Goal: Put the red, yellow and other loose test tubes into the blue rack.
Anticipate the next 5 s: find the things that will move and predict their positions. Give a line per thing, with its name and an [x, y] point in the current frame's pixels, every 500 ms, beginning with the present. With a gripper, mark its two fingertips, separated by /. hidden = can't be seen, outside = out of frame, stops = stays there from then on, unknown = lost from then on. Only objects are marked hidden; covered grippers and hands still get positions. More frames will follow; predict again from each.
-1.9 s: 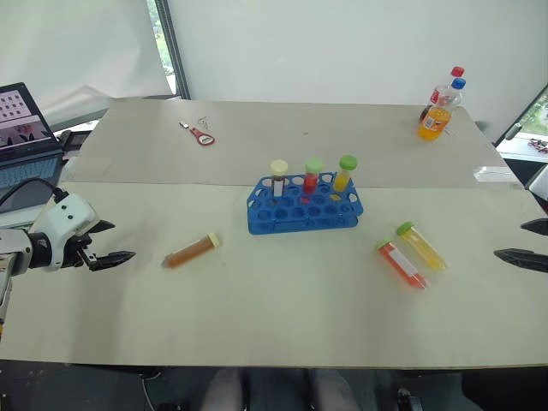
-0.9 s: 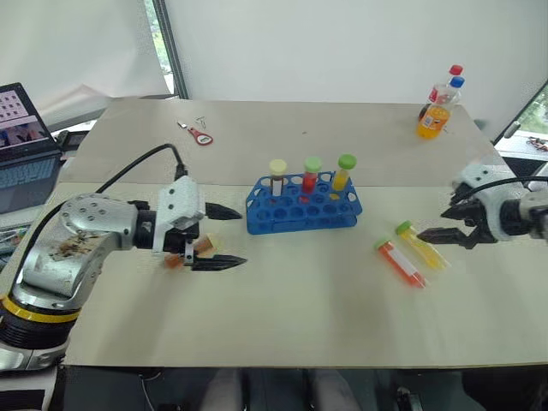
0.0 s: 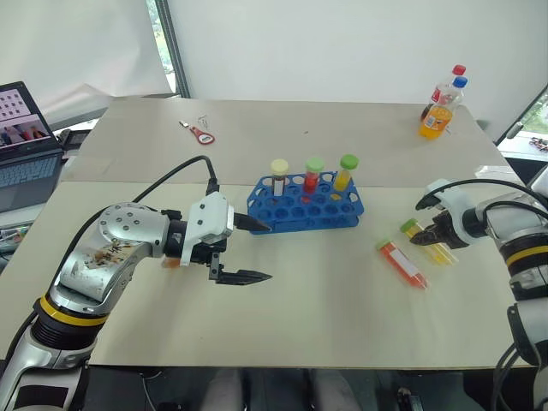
yellow test tube with green cap: [427, 243] [391, 214] [355, 185] [348, 183] [344, 193] [347, 200] [350, 201] stops
left gripper: [271, 229]/[273, 277] [272, 214]/[280, 259] [272, 200]/[286, 241] [272, 205]/[285, 246] [277, 200]/[294, 239] [275, 199]/[291, 237] [257, 211]/[269, 251] [240, 223]/[247, 265] [250, 231]/[255, 274] [263, 239]/[266, 286] [276, 248]/[277, 297]
right gripper: [415, 209]/[409, 241] [390, 190]/[377, 207] [364, 171]/[344, 174] [356, 170]/[337, 172] [353, 183]/[328, 183] [378, 199]/[341, 203] [429, 212]/[401, 231] [480, 224]/[461, 259] [456, 227]/[444, 262] [422, 228]/[416, 261] [389, 229]/[389, 260]

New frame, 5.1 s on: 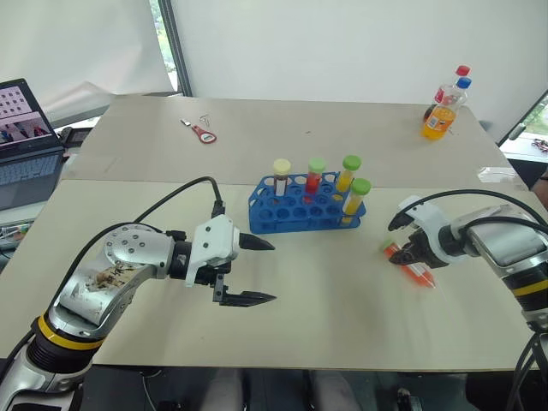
red test tube with green cap and white label: [408, 264] [340, 208] [311, 186] [311, 189] [318, 199] [310, 202] [313, 202] [316, 202] [318, 202] [322, 203] [325, 203]
brown test tube with cream cap: hidden [194, 249] [192, 250] [191, 250] [191, 250] [184, 254] [187, 252] [191, 250] [197, 244] [209, 234] [220, 223]
left gripper: [276, 248]/[277, 297] [249, 223]/[260, 266] [241, 213]/[255, 253] [241, 216]/[254, 256] [240, 201]/[256, 238] [191, 198]/[205, 235] [181, 211]/[192, 247] [170, 224]/[179, 259] [182, 223]/[190, 254] [208, 217]/[215, 240] [234, 210]/[240, 226]
right gripper: [389, 229]/[389, 260] [340, 186]/[325, 201] [318, 171]/[299, 177] [319, 176]/[301, 180] [330, 190]/[304, 187] [340, 204]/[313, 223] [341, 214]/[321, 239] [343, 224]/[328, 255] [342, 224]/[328, 258] [345, 225]/[330, 260] [347, 226]/[331, 261]

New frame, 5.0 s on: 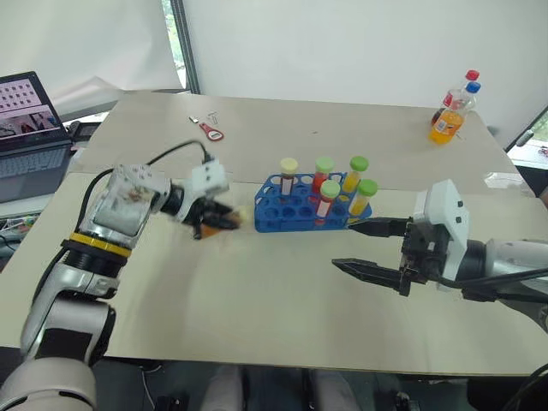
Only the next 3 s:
brown test tube with cream cap: [220, 223] [289, 191] [303, 188] [305, 188] [296, 192] [290, 200] [290, 202]
left gripper: [234, 210]/[240, 226] [293, 173]/[308, 186] [305, 171]/[320, 182] [306, 171]/[321, 181] [295, 173]/[315, 183] [278, 182]/[298, 204] [264, 192]/[277, 226]
right gripper: [347, 226]/[331, 261] [367, 231]/[348, 264] [375, 232]/[354, 263] [382, 226]/[357, 254] [388, 211]/[359, 234] [396, 203]/[366, 227] [404, 202]/[375, 228]

